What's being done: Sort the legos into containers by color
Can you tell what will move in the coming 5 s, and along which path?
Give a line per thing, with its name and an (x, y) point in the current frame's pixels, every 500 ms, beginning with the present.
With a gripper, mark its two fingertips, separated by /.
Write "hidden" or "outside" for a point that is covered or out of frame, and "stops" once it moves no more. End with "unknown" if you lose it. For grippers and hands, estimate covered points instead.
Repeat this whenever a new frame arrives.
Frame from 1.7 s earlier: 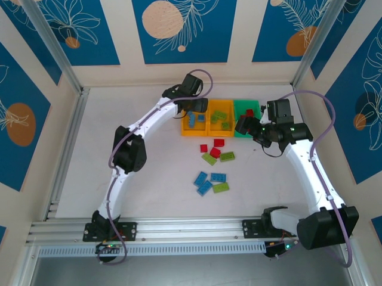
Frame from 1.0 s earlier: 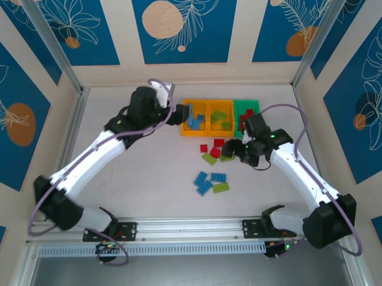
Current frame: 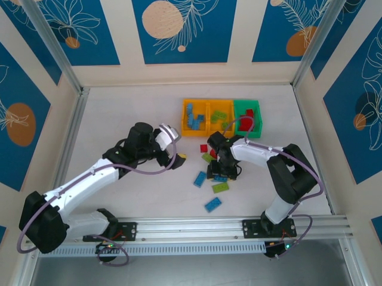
blue lego brick: (220, 178) hidden hidden (197, 119) stops
green lego brick: hidden hidden (227, 157) (227, 157) (227, 157) (227, 157) (226, 150) (224, 135) (223, 119) (222, 113) (222, 113)
robot's right gripper: (213, 178)/(227, 179) (210, 149)/(223, 150) (190, 113)/(205, 113) (215, 125)/(233, 127) (223, 156)/(241, 155) (219, 158)/(235, 155) (224, 145)/(237, 144) (214, 113)/(230, 113) (219, 121)/(238, 121) (212, 147)/(229, 154) (209, 149)/(223, 155)

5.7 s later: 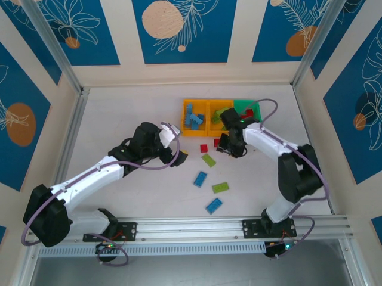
green lego brick: (208, 160) (208, 160) (208, 160) (208, 160) (207, 160) (203, 160) (199, 159) hidden (217, 119) (218, 124) (218, 124)
robot's left gripper: (171, 137)/(186, 153) (171, 137)/(186, 152) (180, 143)/(195, 157) (194, 150)/(210, 157) (195, 157)/(214, 161) (196, 159)/(211, 162) (197, 160)/(202, 162) (205, 145)/(210, 146) (213, 111)/(222, 114) (206, 106)/(216, 109) (177, 121)/(188, 128)
robot's right gripper: (222, 151)/(230, 154) (245, 110)/(252, 114) (239, 104)/(252, 111) (245, 123)/(259, 132) (244, 129)/(258, 138) (245, 128)/(259, 138) (244, 128)/(258, 138) (243, 125)/(257, 134) (243, 125)/(258, 134) (238, 133)/(253, 141) (217, 180)/(238, 179)

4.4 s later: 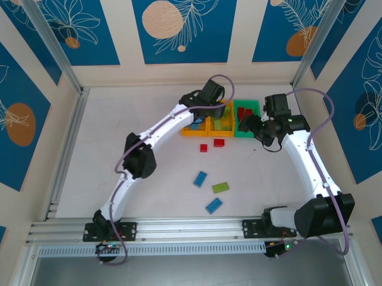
green lego brick: (220, 188) (220, 188) (220, 188) (220, 188) hidden hidden (226, 120) stops
robot's left gripper: (211, 107)/(220, 109) (182, 113)/(192, 118) (173, 143)/(182, 164) (174, 152)/(180, 174) (176, 149)/(182, 172) (179, 140)/(192, 159) (183, 141)/(198, 158) (193, 164)/(208, 173) (195, 176)/(205, 183) (196, 174)/(201, 177) (192, 108)/(198, 109)
robot's right gripper: (242, 128)/(257, 137) (219, 172)/(239, 174) (212, 190)/(233, 185) (212, 192)/(226, 188) (217, 161)/(230, 161) (216, 115)/(228, 117) (217, 108)/(234, 111) (237, 126)/(255, 132) (241, 130)/(259, 137) (241, 131)/(258, 138) (225, 135)/(242, 141)

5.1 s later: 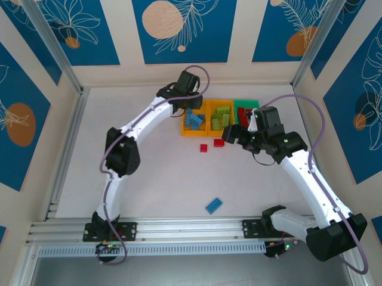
blue lego brick: (214, 206) (214, 206) (214, 206) (214, 206) (214, 206) (214, 206) (212, 164) (210, 123) (198, 116) (200, 123) hidden
robot's left gripper: (193, 101)/(199, 102) (192, 105)/(201, 106) (172, 103)/(182, 105) (163, 133)/(173, 143) (162, 144)/(170, 165) (159, 150)/(167, 172) (158, 150)/(167, 173) (158, 145)/(170, 164) (159, 140)/(174, 157) (160, 138)/(174, 157) (162, 149)/(173, 170)
robot's right gripper: (225, 135)/(241, 141) (225, 137)/(242, 143) (218, 156)/(236, 160) (214, 188)/(233, 193) (208, 200)/(229, 206) (206, 204)/(222, 209) (218, 194)/(225, 197) (208, 122)/(214, 124) (191, 109)/(205, 111) (198, 138)/(215, 138) (197, 147)/(211, 146)

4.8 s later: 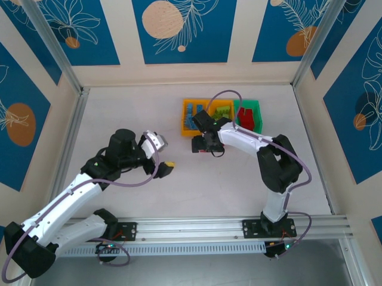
small red lego brick: (204, 148) (204, 148) hidden (244, 115) hidden (245, 116) (245, 116) hidden hidden (245, 116) (245, 116)
red lego brick: (219, 143) (219, 143) (219, 143) (219, 143) (219, 143) (219, 143) (219, 143) hidden hidden (252, 120) (252, 120)
robot's left gripper: (162, 144)/(174, 163) (162, 152)/(171, 172) (162, 152)/(172, 172) (161, 143)/(176, 157) (162, 141)/(177, 154) (165, 142)/(179, 156) (164, 141)/(179, 155) (164, 142)/(179, 156) (164, 142)/(179, 155) (142, 138)/(163, 145) (111, 140)/(133, 142)
robot's right gripper: (198, 149)/(214, 148) (199, 149)/(207, 148) (207, 136)/(213, 136) (239, 107)/(248, 110) (233, 118)/(248, 124) (215, 143)/(231, 145) (213, 142)/(225, 143) (219, 141)/(229, 142) (244, 107)/(253, 111) (245, 112)/(261, 120) (254, 142)/(274, 146)

